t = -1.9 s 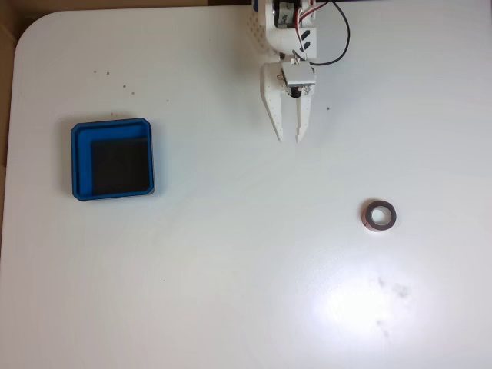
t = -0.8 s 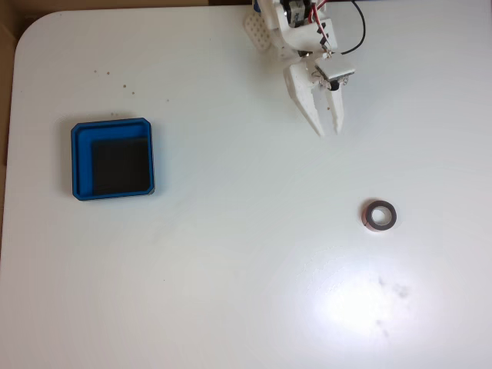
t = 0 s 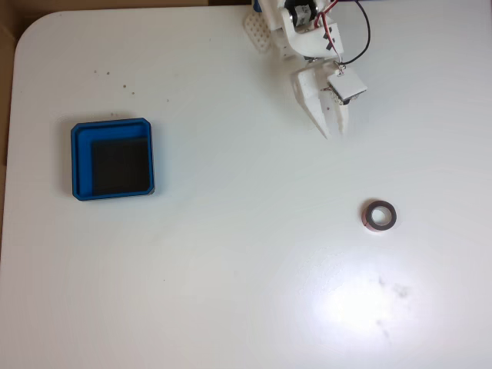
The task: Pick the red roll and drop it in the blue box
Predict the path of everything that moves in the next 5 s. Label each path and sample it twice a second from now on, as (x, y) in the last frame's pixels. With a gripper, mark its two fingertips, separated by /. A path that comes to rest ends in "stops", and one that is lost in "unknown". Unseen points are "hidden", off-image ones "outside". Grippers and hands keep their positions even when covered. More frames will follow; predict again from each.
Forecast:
gripper: (337, 139)/(342, 138) (354, 153)/(359, 152) (374, 196)/(380, 195) (392, 214)/(398, 213) (397, 210)/(403, 209) (399, 212)/(420, 209) (404, 218)/(427, 215) (400, 218)/(424, 215) (383, 204)/(404, 203) (386, 213)/(407, 212) (382, 218)/(402, 217)

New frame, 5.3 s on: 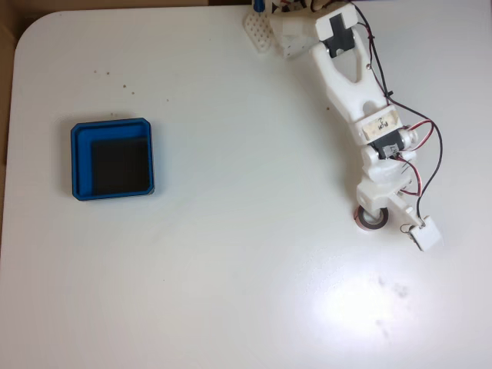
red tape roll: (371, 217) (371, 218) (380, 206) (359, 173) (280, 156) (185, 128) (122, 89) (104, 67) (96, 64) (91, 96) (82, 119)
gripper: (382, 219)/(402, 218) (382, 217)/(382, 217) (394, 210)/(394, 210) (390, 179)/(390, 179) (296, 176)/(296, 176) (189, 155)/(189, 155) (121, 110)/(121, 110) (91, 77)/(91, 77) (91, 77)/(91, 77) (81, 120)/(81, 120) (80, 133)/(80, 133)

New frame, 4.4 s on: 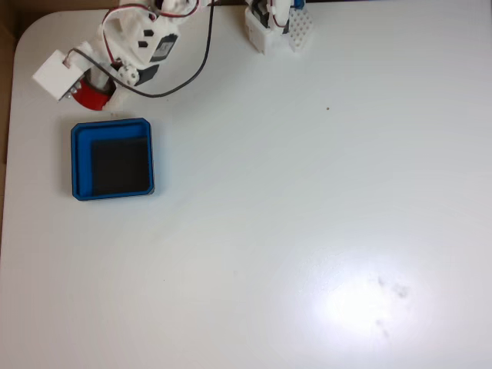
red tape roll: (94, 91) (81, 117) (88, 126) (93, 133) (91, 141) (94, 143) (98, 145) (105, 149) (115, 158) (121, 164) (121, 164)
gripper: (91, 109)/(91, 109) (79, 133)/(79, 133) (85, 136)/(85, 136) (96, 146)/(96, 146) (94, 150)/(94, 150) (93, 155)/(93, 155) (104, 157)/(104, 157) (104, 157)/(104, 157) (104, 157)/(104, 157) (104, 157)/(105, 162) (86, 141)/(87, 146)

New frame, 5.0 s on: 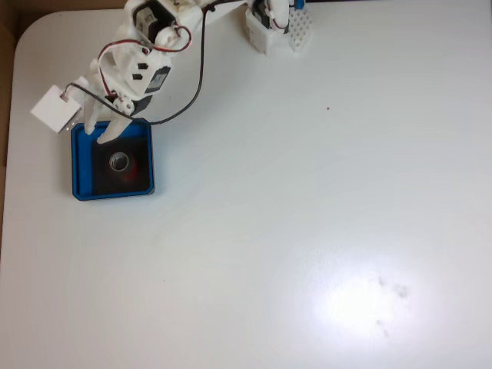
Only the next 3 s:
gripper: (86, 141)/(87, 146) (131, 124)/(134, 129) (210, 125)/(216, 127) (263, 132)/(269, 132) (279, 136)/(285, 136) (286, 143)/(292, 143) (287, 143)/(293, 143)

